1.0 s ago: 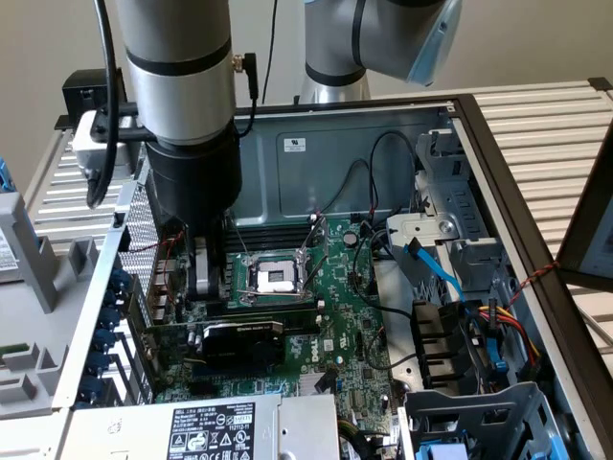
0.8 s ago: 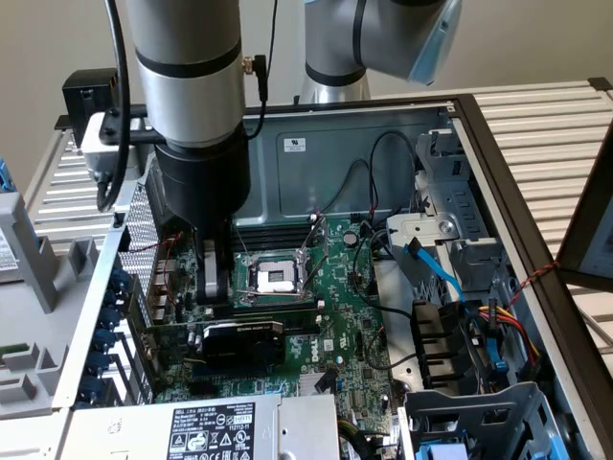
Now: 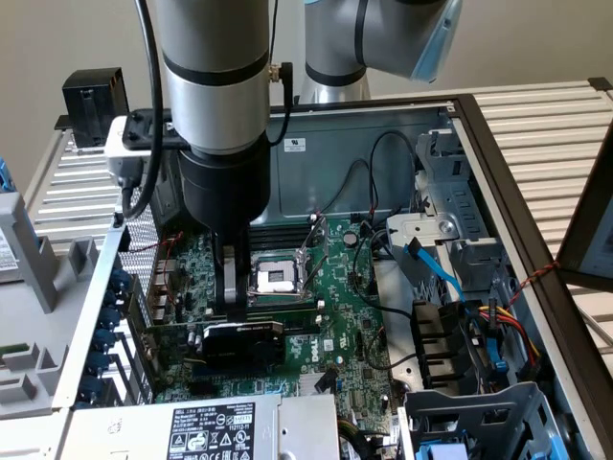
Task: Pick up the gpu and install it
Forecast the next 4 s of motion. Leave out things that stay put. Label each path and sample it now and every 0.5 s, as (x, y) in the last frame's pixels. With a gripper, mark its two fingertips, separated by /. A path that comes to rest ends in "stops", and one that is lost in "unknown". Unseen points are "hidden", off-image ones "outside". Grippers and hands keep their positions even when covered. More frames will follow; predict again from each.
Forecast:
black robot gripper: (237, 321)/(237, 312) (237, 324)/(237, 315) (238, 323)/(238, 315) (238, 327)/(238, 318) (238, 325)/(238, 316) (236, 315)/(236, 306) (234, 305)/(234, 296) (232, 295)/(232, 286) (230, 287)/(230, 278)

